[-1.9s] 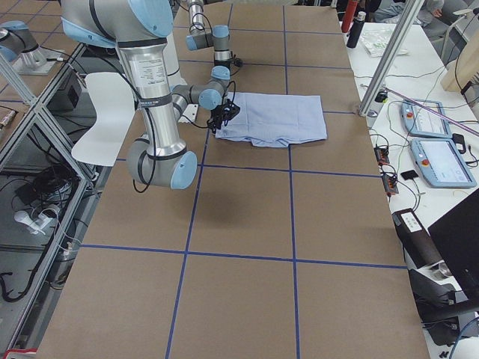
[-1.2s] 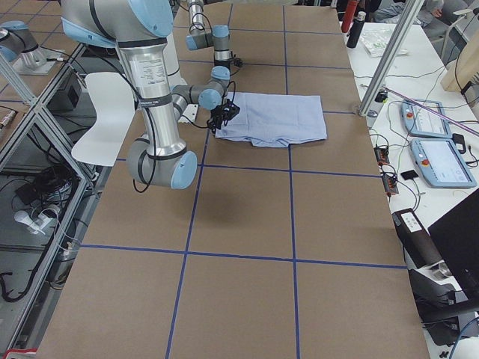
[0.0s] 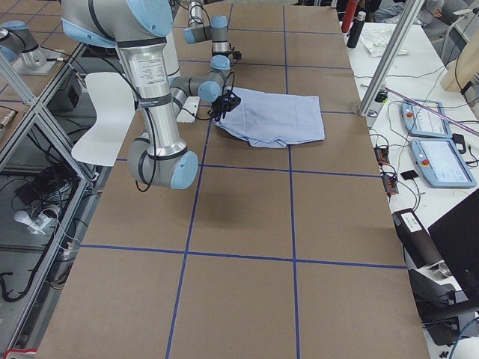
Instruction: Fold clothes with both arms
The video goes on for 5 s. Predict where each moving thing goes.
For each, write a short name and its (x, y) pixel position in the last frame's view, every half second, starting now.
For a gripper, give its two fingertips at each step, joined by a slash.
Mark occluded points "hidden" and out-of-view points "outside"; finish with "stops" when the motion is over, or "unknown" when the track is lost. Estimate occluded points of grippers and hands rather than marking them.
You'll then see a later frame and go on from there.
light blue shirt: (271, 117) (264, 114) (256, 111) (254, 111) (251, 111) (253, 112) (256, 113) (259, 113) (261, 114) (264, 114) (267, 114)
robot's left gripper: (223, 92)/(223, 92) (217, 82)/(217, 83) (212, 72)/(212, 72) (207, 62)/(207, 62) (220, 62)/(220, 62) (242, 70)/(243, 70) (256, 76)/(256, 76) (263, 84)/(263, 84) (269, 84)/(269, 84) (274, 87)/(274, 87) (277, 87)/(278, 87)
robot's right gripper: (218, 122)/(217, 122) (214, 111)/(214, 112) (206, 95)/(206, 95) (204, 85)/(204, 86) (219, 89)/(219, 89) (236, 94)/(235, 94) (250, 99)/(250, 100) (264, 104)/(264, 104) (268, 110)/(268, 110) (272, 110)/(271, 111) (275, 112)/(275, 113)

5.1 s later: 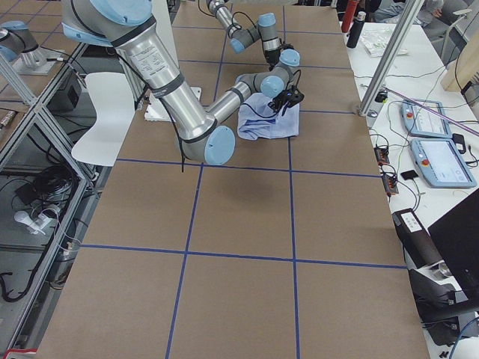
robot's left gripper: (278, 87)/(278, 87) (279, 86)/(280, 86) (279, 80)/(284, 83) (279, 73)/(286, 75) (279, 62)/(284, 66) (279, 61)/(283, 64) (279, 61)/(284, 65) (280, 60)/(284, 64) (286, 52)/(288, 56) (293, 25)/(292, 30) outside/(293, 4)
robot's right gripper: (276, 113)/(275, 113) (284, 107)/(277, 111) (287, 99)/(274, 108) (276, 97)/(266, 107) (271, 95)/(266, 107) (275, 100)/(275, 111) (283, 104)/(284, 115) (293, 104)/(294, 115) (305, 101)/(306, 112) (309, 117)/(312, 131) (297, 159)/(304, 177)

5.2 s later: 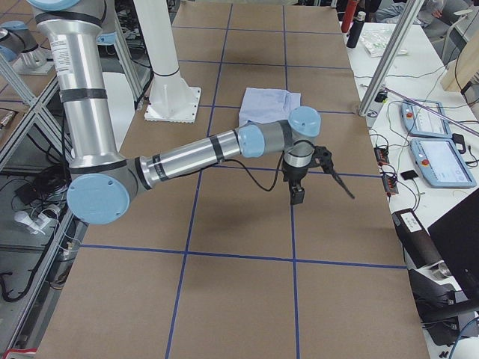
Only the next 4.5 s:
robot's right gripper: (287, 180)/(294, 201) (271, 206)/(273, 231) (260, 219)/(260, 244) (259, 220)/(259, 246) (257, 223)/(257, 249) (257, 224)/(256, 250) (255, 227)/(254, 253) (253, 231)/(251, 257) stops

